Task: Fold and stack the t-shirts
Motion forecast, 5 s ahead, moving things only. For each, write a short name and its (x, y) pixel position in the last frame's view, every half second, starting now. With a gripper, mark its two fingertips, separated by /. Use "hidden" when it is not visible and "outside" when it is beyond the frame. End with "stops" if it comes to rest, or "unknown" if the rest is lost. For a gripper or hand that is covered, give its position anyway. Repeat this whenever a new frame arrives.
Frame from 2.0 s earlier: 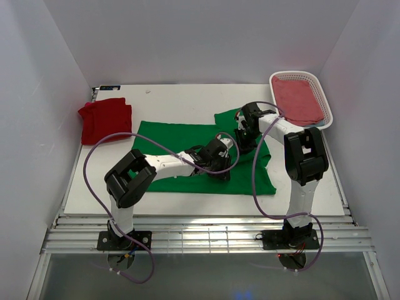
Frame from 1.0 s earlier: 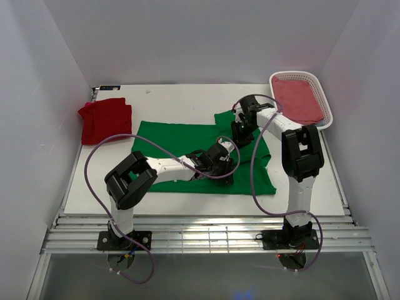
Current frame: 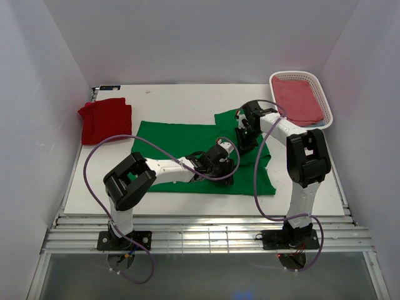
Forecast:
robot's left gripper: (223, 180)/(232, 182) (222, 180)/(234, 183) (222, 180)/(235, 183) (222, 179)/(235, 183) (222, 179)/(234, 183) (218, 178)/(231, 181) (175, 135)/(192, 132) (208, 165)/(212, 165) (211, 171)/(216, 171) (209, 174)/(214, 174) (208, 175)/(212, 175)
robot's right gripper: (239, 155)/(239, 155) (236, 148)/(240, 148) (240, 164)/(244, 163) (241, 167)/(241, 167) (233, 142)/(233, 142) (228, 148)/(231, 147) (225, 131)/(228, 131) (219, 143)/(222, 143) (218, 151)/(222, 150) (219, 153)/(219, 153) (216, 148)/(216, 148)

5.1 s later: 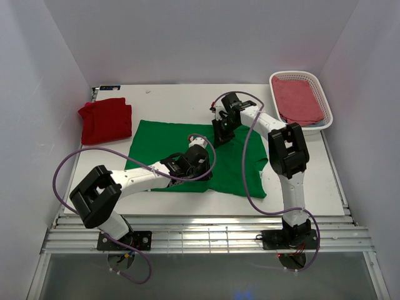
robot's left gripper: (208, 175)/(212, 175) (205, 178)/(210, 178) (190, 167)/(197, 167) (159, 176)/(159, 176) (156, 178)/(156, 178) (156, 178)/(156, 178) (163, 168)/(163, 168) (140, 122)/(158, 119) (138, 109)/(156, 107) (139, 117)/(156, 116) (138, 121)/(155, 119)
robot's right gripper: (215, 147)/(215, 147) (208, 148)/(211, 148) (220, 119)/(221, 119) (241, 176)/(241, 176) (244, 179)/(244, 179) (251, 177)/(251, 177) (254, 155)/(254, 155) (242, 121)/(246, 120) (248, 115)/(252, 116) (244, 115)/(248, 115) (246, 110)/(250, 110)

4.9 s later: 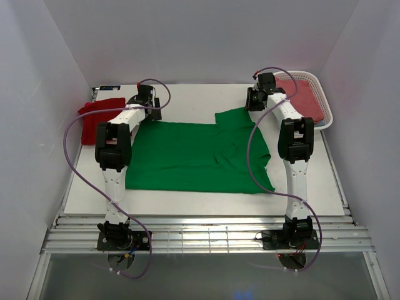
green t-shirt: (202, 156) (202, 156) (202, 156) (201, 156) (200, 157) (199, 158) (197, 161) (196, 164) (196, 167) stops
robot's left gripper: (138, 120)/(155, 119) (137, 121)/(154, 120) (142, 122)/(148, 121) (144, 120)/(144, 120) (143, 122)/(143, 122) (139, 125)/(139, 125) (134, 129)/(134, 129) (130, 133)/(130, 133) (128, 141)/(128, 141) (129, 155)/(129, 155) (122, 164)/(134, 161)
robot's right gripper: (246, 110)/(250, 110) (243, 109)/(247, 110) (242, 109)/(245, 110) (241, 112)/(241, 112) (242, 126)/(242, 126) (241, 131)/(241, 131) (240, 143)/(240, 143) (245, 149)/(245, 149) (250, 163)/(250, 163) (253, 177)/(253, 177) (254, 175)/(259, 175)

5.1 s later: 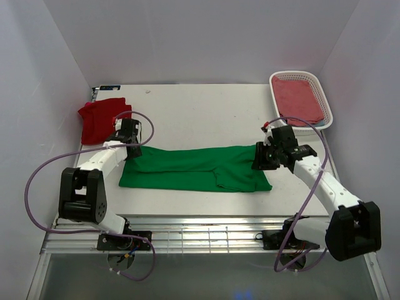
green t-shirt: (197, 169) (197, 169) (197, 169) (197, 169) (197, 168) (198, 167) (199, 167) (199, 167) (199, 167) (200, 163) (202, 161)
robot's left gripper: (121, 159)/(133, 155) (126, 145)/(136, 142) (130, 148)/(139, 146) (131, 148)/(139, 146) (132, 154)/(137, 153) (130, 154)/(134, 153) (131, 127)/(144, 124) (139, 159)/(139, 159) (141, 168)/(141, 168) (141, 169)/(141, 169) (164, 179)/(164, 179)
robot's right gripper: (253, 167)/(258, 167) (251, 154)/(256, 154) (256, 148)/(261, 148) (260, 149)/(260, 149) (263, 149)/(263, 149) (264, 148)/(264, 148) (270, 131)/(273, 131) (254, 160)/(254, 160) (247, 174)/(247, 174) (249, 170)/(249, 170) (242, 134)/(242, 134)

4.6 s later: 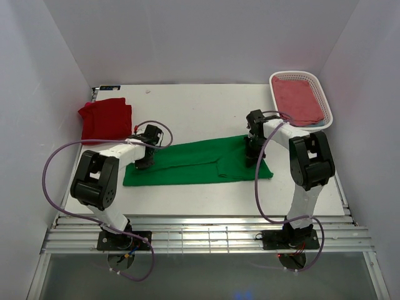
green t-shirt: (200, 162) (203, 161) (206, 159) (208, 162) (208, 163) (208, 163) (207, 163) (207, 160) (206, 150) stops
robot's left gripper: (142, 169)/(142, 169) (167, 181)/(167, 181) (185, 201)/(185, 201) (206, 206)/(206, 206) (216, 178)/(216, 178) (190, 198)/(190, 198) (190, 201)/(190, 201) (200, 202)/(200, 202) (207, 196)/(207, 196) (197, 163)/(212, 163) (183, 193)/(196, 194)
robot's right gripper: (248, 166)/(248, 166) (241, 131)/(241, 131) (239, 125)/(239, 125) (229, 119)/(230, 119) (233, 98)/(234, 98) (221, 131)/(221, 131) (227, 148)/(227, 148) (223, 142)/(223, 142) (216, 129)/(216, 129) (224, 125)/(230, 124) (236, 169)/(243, 168)

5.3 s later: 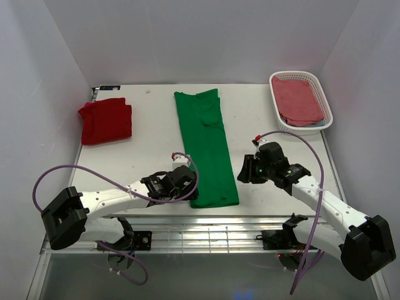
green t-shirt: (206, 149) (206, 149) (206, 149) (206, 151) (206, 154) (206, 157) (205, 152) (201, 142) (202, 133) (202, 129) (202, 126)
robot's left gripper: (185, 193)/(198, 193) (183, 201)/(194, 201) (181, 204)/(192, 203) (189, 203)/(195, 202) (192, 204)/(192, 204) (185, 209)/(185, 209) (191, 197)/(191, 197) (183, 168)/(183, 168) (184, 144)/(184, 144) (183, 132)/(183, 132) (182, 123)/(186, 123)
robot's right gripper: (238, 177)/(246, 177) (238, 187)/(245, 188) (236, 194)/(243, 195) (232, 197)/(239, 198) (233, 203)/(233, 203) (237, 209)/(237, 209) (226, 190)/(226, 190) (217, 168)/(217, 168) (219, 145)/(219, 145) (221, 133)/(221, 133) (221, 130)/(223, 130)

